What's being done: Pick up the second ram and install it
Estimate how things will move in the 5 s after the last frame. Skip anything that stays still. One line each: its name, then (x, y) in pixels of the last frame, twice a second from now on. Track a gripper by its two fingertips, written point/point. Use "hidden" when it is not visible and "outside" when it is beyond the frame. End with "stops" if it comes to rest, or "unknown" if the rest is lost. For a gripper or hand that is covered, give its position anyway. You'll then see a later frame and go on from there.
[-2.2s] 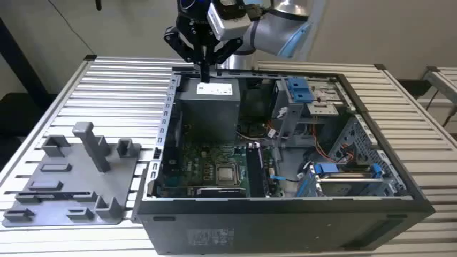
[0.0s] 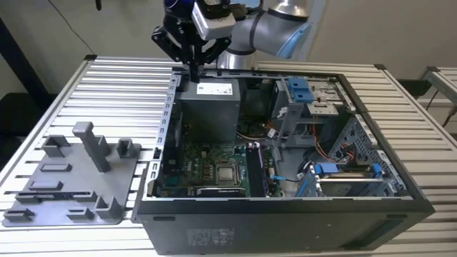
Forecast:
gripper: (194, 80)/(194, 80) (187, 80)/(187, 80) (180, 80)/(180, 80) (173, 80)/(172, 80) (165, 80)/(164, 80) (156, 80)/(156, 80) (147, 80)/(147, 80) (140, 80)/(140, 80) (135, 80)/(134, 80) (127, 80)/(127, 80) (119, 80)/(119, 80)

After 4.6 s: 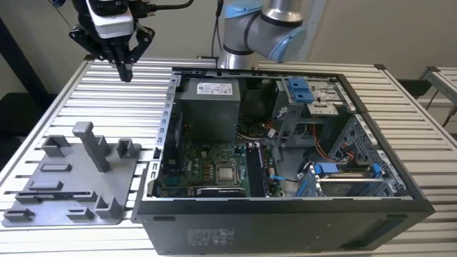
gripper: (126, 80)/(125, 80) (117, 80)/(117, 80) (108, 80)/(107, 80) (100, 80)/(99, 80) (95, 80)/(95, 80) (90, 81)/(90, 81) (83, 81)/(83, 81) (77, 81)/(76, 81) (69, 81)/(68, 81) (60, 81)/(59, 81) (50, 81)/(50, 81)

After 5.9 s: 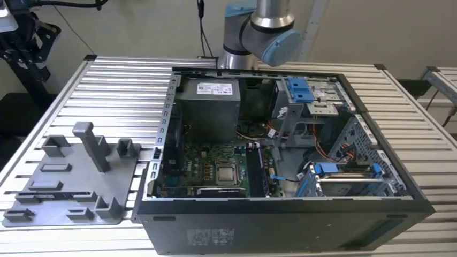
gripper: (40, 81)/(40, 81) (40, 81)/(39, 81) (38, 84)/(37, 84) (34, 89)/(33, 89) (30, 94)/(30, 94) (26, 100)/(25, 100) (20, 107)/(19, 107) (14, 114)/(14, 114) (9, 121)/(8, 121) (4, 127)/(3, 127) (1, 131)/(1, 131)

